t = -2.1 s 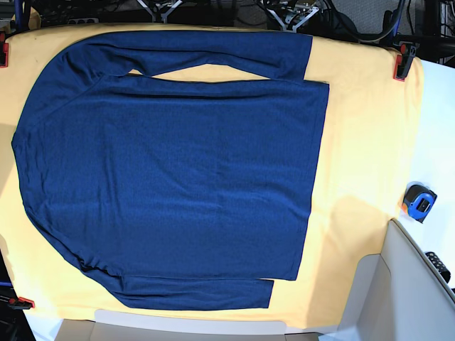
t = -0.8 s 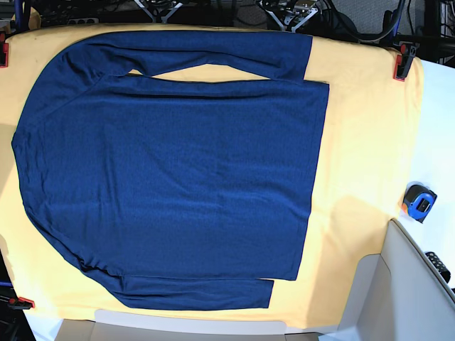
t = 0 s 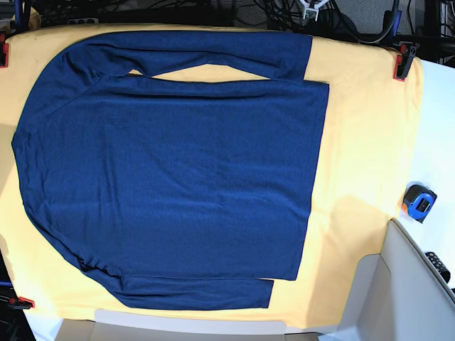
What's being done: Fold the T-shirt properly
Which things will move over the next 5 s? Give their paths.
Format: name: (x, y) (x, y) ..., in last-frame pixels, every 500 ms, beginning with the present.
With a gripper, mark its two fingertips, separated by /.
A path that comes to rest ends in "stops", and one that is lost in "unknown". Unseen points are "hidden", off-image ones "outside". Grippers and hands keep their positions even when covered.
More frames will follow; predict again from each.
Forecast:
robot's left gripper: outside outside outside (314, 6)/(307, 1) (317, 21)/(310, 17) (318, 20)/(311, 16) (319, 22)/(312, 18) (319, 22)/(312, 18) (324, 32)/(312, 29) (323, 38)/(311, 37) (322, 58)/(312, 56)
robot's right gripper: outside outside outside (104, 5)/(104, 5) (62, 45)/(55, 39) (56, 41)/(57, 31) (57, 51)/(58, 41) (75, 60)/(74, 50) (82, 55)/(82, 55) (82, 60)/(82, 60) (82, 61)/(82, 60)

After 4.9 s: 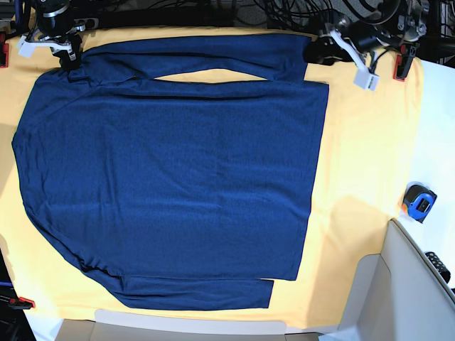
blue long-sleeved T-shirt: (172, 170) (172, 170) (172, 170) (171, 170) (171, 172) (169, 176) (168, 185) (169, 190) stops
robot's left gripper: (314, 53)/(304, 50) (328, 49)/(318, 47) (300, 39)/(290, 36) (295, 37)/(295, 37) (288, 44)/(287, 44) (283, 63)/(283, 63) (286, 110)/(286, 109) (323, 136)/(322, 135) (319, 131)/(318, 131) (308, 104)/(301, 101) (310, 104)/(302, 101)
robot's right gripper: (82, 61)/(82, 61) (82, 61)/(82, 60) (82, 61)/(82, 60) (82, 60)/(82, 60) (81, 56)/(81, 55) (76, 77)/(75, 76) (67, 117)/(67, 117) (74, 113)/(74, 112) (72, 128)/(71, 128) (84, 119)/(78, 112) (71, 121)/(62, 113)

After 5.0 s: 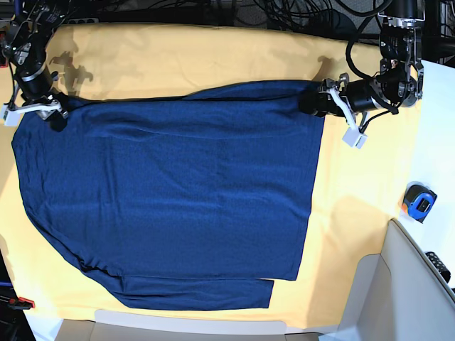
robot's left gripper: (310, 104)/(302, 101) (313, 105)/(305, 102) (313, 105)/(305, 101) (312, 105)/(304, 102) (321, 110)/(313, 108) (333, 98)/(326, 97) (324, 92)/(315, 91) (315, 96)/(303, 94) (308, 95)/(296, 93) (301, 87)/(300, 87) (300, 112)/(299, 111)
robot's right gripper: (71, 121)/(62, 113) (34, 100)/(30, 89) (38, 107)/(39, 94) (48, 120)/(47, 107) (56, 113)/(56, 112) (56, 112)/(56, 111) (57, 112)/(56, 111) (57, 111)/(57, 109) (57, 107)/(57, 106) (57, 104)/(57, 103) (55, 126)/(55, 125)

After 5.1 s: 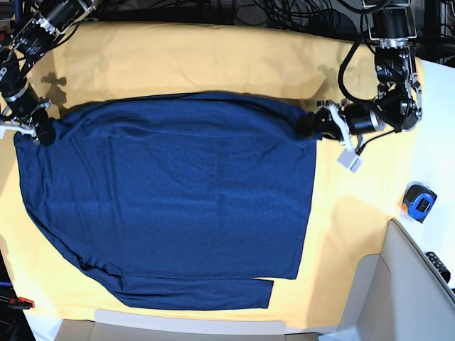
blue long-sleeved T-shirt: (167, 195) (167, 202) (167, 208) (166, 215) (167, 219) stops
robot's left gripper: (301, 121)/(300, 121) (308, 157)/(307, 157) (308, 162)/(308, 162) (310, 171)/(310, 171) (312, 178)/(312, 178) (305, 173)/(296, 173) (329, 175)/(316, 175) (326, 169)/(313, 167) (325, 159)/(312, 158) stops
robot's right gripper: (56, 136)/(55, 135) (61, 156)/(60, 154) (62, 157)/(62, 156) (62, 158)/(62, 157) (57, 167)/(57, 166) (68, 177)/(64, 165) (49, 174)/(41, 159) (28, 146)/(27, 130) (31, 150)/(35, 134) (34, 164)/(38, 147) (42, 158)/(42, 156)

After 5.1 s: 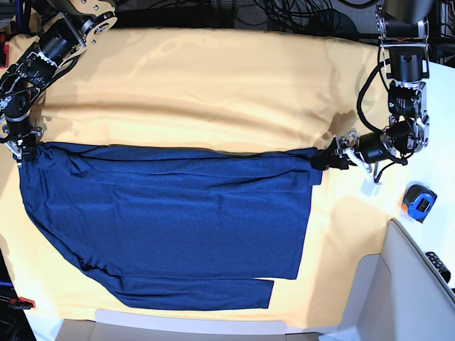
blue long-sleeved T-shirt: (167, 220) (167, 220) (167, 220) (167, 220) (174, 217) (176, 196) (178, 172) (179, 151) (180, 148) (182, 145) (184, 140)
robot's left gripper: (325, 161)/(312, 159) (321, 164)/(308, 167) (312, 167)/(300, 173) (299, 167)/(290, 172) (304, 158)/(303, 158) (316, 136)/(315, 137) (327, 111)/(326, 111) (325, 90)/(324, 90) (325, 81)/(324, 81) (332, 70)/(332, 70) (332, 61)/(331, 61)
robot's right gripper: (42, 158)/(42, 156) (42, 158)/(43, 156) (43, 158)/(43, 156) (43, 158)/(43, 156) (55, 148)/(55, 147) (50, 124)/(50, 123) (34, 101)/(34, 99) (35, 61)/(35, 60) (36, 64)/(35, 63) (48, 77)/(47, 76) (49, 66)/(48, 65)

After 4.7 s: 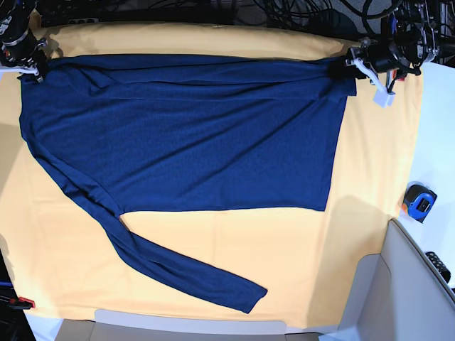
blue long-sleeved T-shirt: (183, 143) (185, 137) (187, 131) stops
robot's left gripper: (333, 68)/(332, 68) (332, 58)/(331, 58) (343, 56)/(342, 56) (343, 56)/(342, 56) (343, 56)/(342, 56) (343, 56)/(342, 56) (345, 56)/(339, 56) (346, 56)/(340, 57) (348, 57)/(340, 59) (366, 56)/(358, 59) (385, 58)/(379, 61)
robot's right gripper: (49, 74)/(48, 72) (49, 63)/(48, 62) (45, 55)/(44, 53) (46, 49)/(45, 48) (50, 51)/(48, 46) (53, 53)/(49, 43) (51, 50)/(47, 40) (44, 30)/(41, 17) (43, 31)/(39, 18) (27, 38)/(21, 25) (11, 40)/(6, 27)

